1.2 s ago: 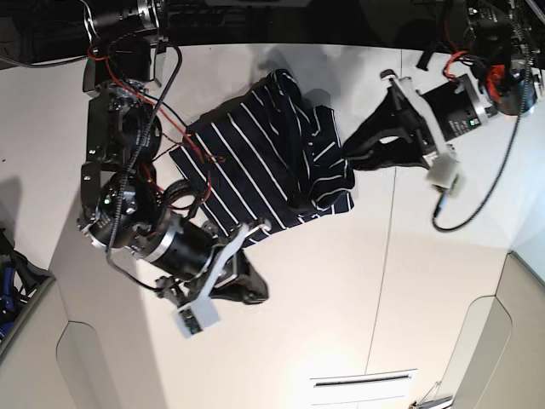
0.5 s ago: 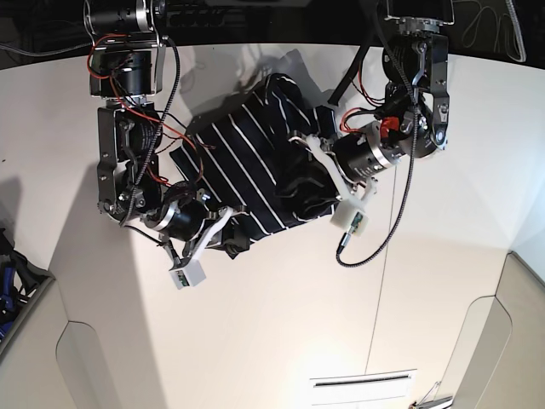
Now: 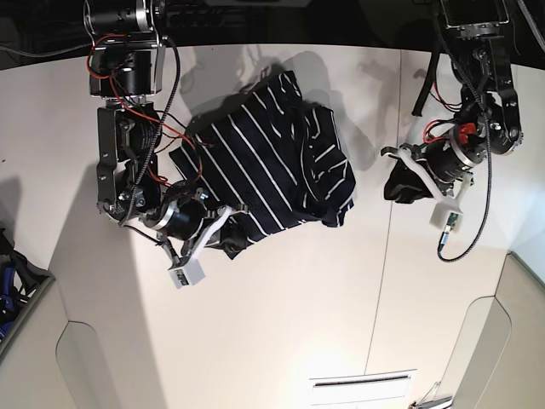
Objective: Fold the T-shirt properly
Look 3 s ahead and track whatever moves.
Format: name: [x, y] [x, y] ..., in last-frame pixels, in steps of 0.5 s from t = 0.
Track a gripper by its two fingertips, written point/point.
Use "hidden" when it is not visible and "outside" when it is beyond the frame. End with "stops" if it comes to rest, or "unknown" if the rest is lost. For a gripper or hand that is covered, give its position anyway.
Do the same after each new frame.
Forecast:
navy white-striped T-shirt: [267, 165] [267, 165] [261, 159] [276, 183] [301, 181] stops
robot's left gripper: [391, 201]/[378, 196] [286, 153]/[280, 145] [287, 118]/[282, 112] [326, 186]/[320, 182] [337, 221]/[332, 217] [403, 107]/[396, 103] outside
robot's right gripper: [240, 247]/[239, 248] [234, 281]/[233, 281] [255, 236]/[254, 236] [220, 184]/[220, 184] [240, 158]/[240, 158] [170, 100]/[169, 100] outside

